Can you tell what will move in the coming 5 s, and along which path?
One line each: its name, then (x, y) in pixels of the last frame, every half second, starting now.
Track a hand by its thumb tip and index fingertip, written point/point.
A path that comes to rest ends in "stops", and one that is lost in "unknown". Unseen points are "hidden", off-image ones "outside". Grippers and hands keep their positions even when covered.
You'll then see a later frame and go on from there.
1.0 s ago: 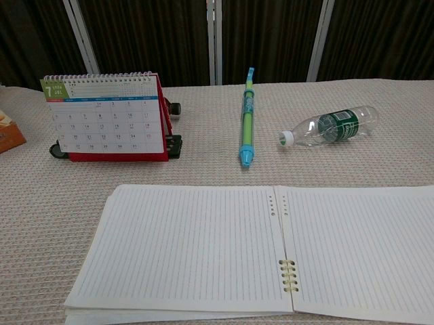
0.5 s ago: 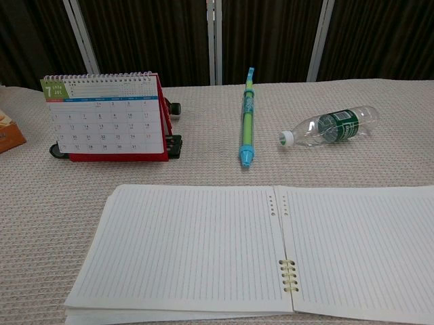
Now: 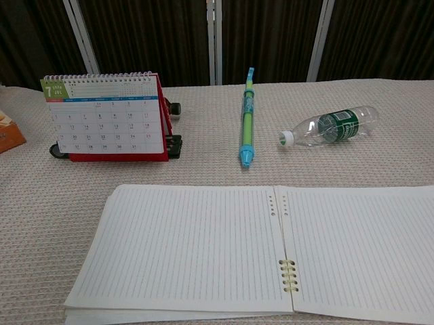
July page of desk calendar: (104, 114) (104, 114) (104, 114) (104, 114) (104, 111) (97, 76) (101, 50) (95, 33) (94, 29) (100, 38) (108, 51)
left hand: outside (3, 185)/(24, 133) (30, 188)/(48, 142) (43, 187)/(60, 139) (48, 180)/(68, 134) (52, 158)/(77, 116) (51, 143)/(79, 105) (42, 102)/(67, 61) (36, 62)/(63, 36) (61, 93)/(75, 41) (71, 123)/(86, 61)

